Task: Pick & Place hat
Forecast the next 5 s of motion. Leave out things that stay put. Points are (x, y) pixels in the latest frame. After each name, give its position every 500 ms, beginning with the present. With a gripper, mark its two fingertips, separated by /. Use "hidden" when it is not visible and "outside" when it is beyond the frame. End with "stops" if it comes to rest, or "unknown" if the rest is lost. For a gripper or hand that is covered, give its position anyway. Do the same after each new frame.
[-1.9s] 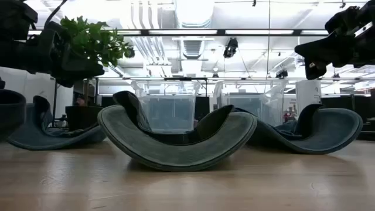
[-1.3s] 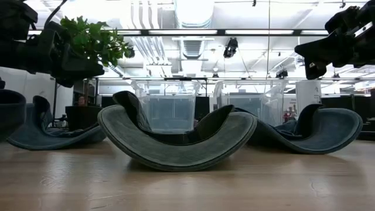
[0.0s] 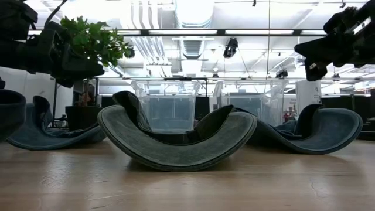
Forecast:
dark blue baseball cap: (300, 130) (300, 130) (300, 130) (300, 130) (300, 130) (300, 130) (300, 130) (303, 129) (307, 128) (272, 28) (234, 8)
robot's left gripper: (101, 78)/(100, 76) (101, 78)/(100, 76) (101, 78)/(101, 75) (102, 74)/(102, 71) (102, 75)/(101, 72) (102, 76)/(101, 73) (102, 75)/(101, 72) (102, 75)/(102, 71) (102, 75)/(102, 69) (103, 51)/(102, 43) (117, 25)/(115, 16)
robot's right gripper: (295, 47)/(295, 47) outside (306, 12)/(306, 12) (352, 65)/(352, 65) (339, 62)/(339, 62) (339, 64)/(348, 75) (320, 100)/(334, 110) (324, 130)/(338, 138) (329, 131)/(330, 131) (286, 19)/(286, 20) outside

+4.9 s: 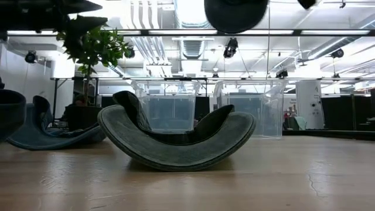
dark blue baseball cap: (241, 7) (205, 13) (195, 16) (195, 18) (189, 20) (185, 25) (171, 42) (171, 61) (174, 80) stops
robot's left gripper: (112, 26)/(110, 17) (140, 26)/(141, 19) (158, 21)/(160, 15) (170, 24)/(173, 19) (175, 23)/(178, 20) (173, 28)/(173, 28) (156, 43)/(156, 43) (156, 67)/(156, 67) (158, 77)/(159, 77) stops
robot's right gripper: outside/(253, 0) (225, 6)/(225, 6) (216, 9)/(216, 9) (216, 9)/(217, 9) (212, 11)/(212, 11) (208, 13)/(210, 14) (225, 18)/(231, 21) outside outside/(257, 2) (255, 3)/(257, 6) (255, 3)/(257, 6)

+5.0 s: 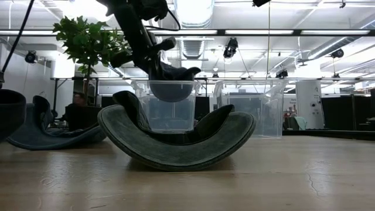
dark blue baseball cap: (172, 82) (168, 88) (168, 96) (168, 102) (169, 114) (169, 121) stops
blue denim baseball cap: (56, 128) (56, 128) (56, 128) (56, 128) (56, 128) (56, 128) (56, 128) (56, 128) (56, 128) (57, 128) (63, 118)
robot's left gripper: (155, 78)/(156, 78) (154, 79)/(158, 78) (152, 79)/(159, 77) (148, 76)/(155, 75) (145, 66)/(152, 65) (114, 38)/(121, 31) (11, 44)/(26, 44) outside/(11, 83) (13, 96)/(30, 95) (14, 122)/(31, 119) (34, 122)/(35, 122)

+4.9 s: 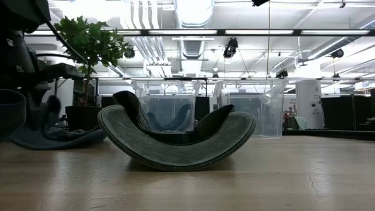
blue denim baseball cap: (58, 129) (82, 75) (97, 43) hidden hidden hidden hidden hidden (168, 62) (170, 71) (172, 84)
robot's left gripper: (29, 127)/(30, 127) (45, 74)/(45, 74) (104, 8)/(104, 8) outside outside outside outside (147, 15)/(147, 15) (152, 57)/(152, 57) (155, 66)/(155, 66) (157, 78)/(157, 78)

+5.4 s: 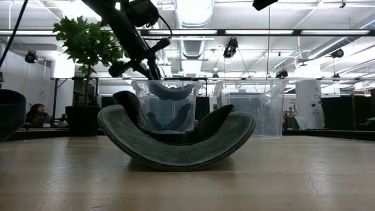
blue denim baseball cap: (171, 89) (170, 96) (169, 102) (168, 107) stops
robot's left gripper: (156, 82)/(157, 81) (153, 83)/(155, 82) (146, 85)/(155, 81) (142, 68)/(151, 64) (158, 76)/(167, 71) (162, 91)/(171, 90) (143, 62)/(152, 59) (53, 7)/(70, 2) outside outside outside

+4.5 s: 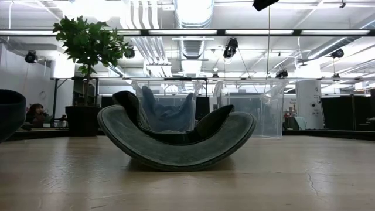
navy baseball cap: (6, 115) (6, 115) (6, 115) (8, 118) (10, 121) (17, 98) hidden hidden hidden hidden hidden

